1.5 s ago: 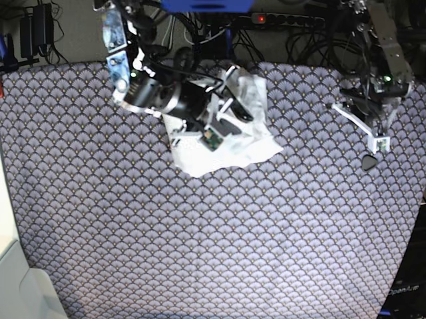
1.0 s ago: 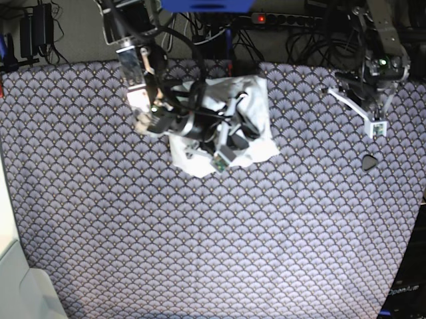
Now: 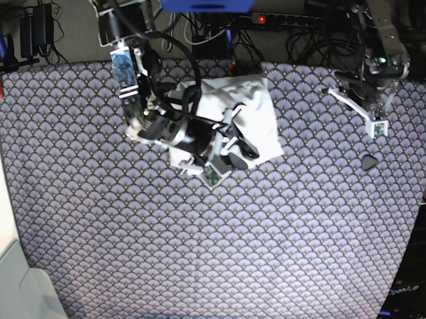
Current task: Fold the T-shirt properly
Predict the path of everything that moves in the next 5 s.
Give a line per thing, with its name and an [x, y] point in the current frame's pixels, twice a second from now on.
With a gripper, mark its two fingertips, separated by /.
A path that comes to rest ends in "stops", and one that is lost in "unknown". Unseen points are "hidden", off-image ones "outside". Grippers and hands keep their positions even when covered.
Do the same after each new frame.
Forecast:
white T-shirt: [224, 126] [224, 126] [224, 126] [224, 126] [220, 131] [217, 141] [209, 157] [198, 158] [194, 161] [194, 165] [195, 166]
robot's left gripper: [350, 107]/[349, 107] [340, 123]/[309, 131] [295, 125]/[267, 132] [265, 123]/[238, 131] [247, 134]/[242, 136] [243, 164]/[237, 162] [215, 183]/[212, 178] [183, 184]/[183, 177] [181, 194]/[180, 176] [218, 272]/[193, 233] [346, 221]/[345, 220]
robot's right gripper: [256, 151]/[246, 161] [228, 146]/[219, 157] [218, 142]/[209, 152] [212, 140]/[203, 151] [189, 151]/[180, 161] [136, 168]/[124, 175] [95, 170]/[84, 174] [80, 155]/[69, 158] [81, 153]/[70, 157] [83, 155]/[72, 158] [164, 168]/[152, 175]

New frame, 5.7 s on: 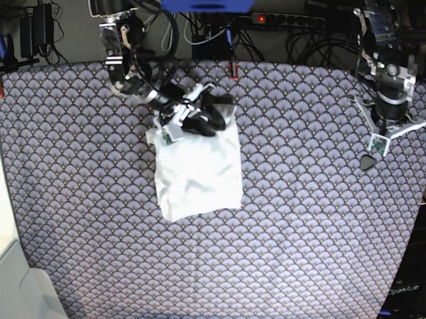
robot's left gripper: [388, 141]/[388, 141] [387, 138]/[387, 138] [382, 129]/[382, 129] [389, 110]/[389, 110] [395, 107]/[395, 107] [394, 109]/[394, 109] [388, 99]/[388, 99] [365, 46]/[365, 46] [311, 16]/[311, 15] [304, 17]/[304, 17] [297, 12]/[297, 12]
robot's right gripper: [221, 124]/[212, 129] [213, 141]/[203, 148] [222, 180]/[212, 187] [227, 196]/[218, 200] [211, 198]/[203, 200] [214, 209]/[204, 214] [146, 162]/[135, 169] [69, 84]/[69, 84] [69, 33]/[68, 33] [61, 4]/[61, 4] outside

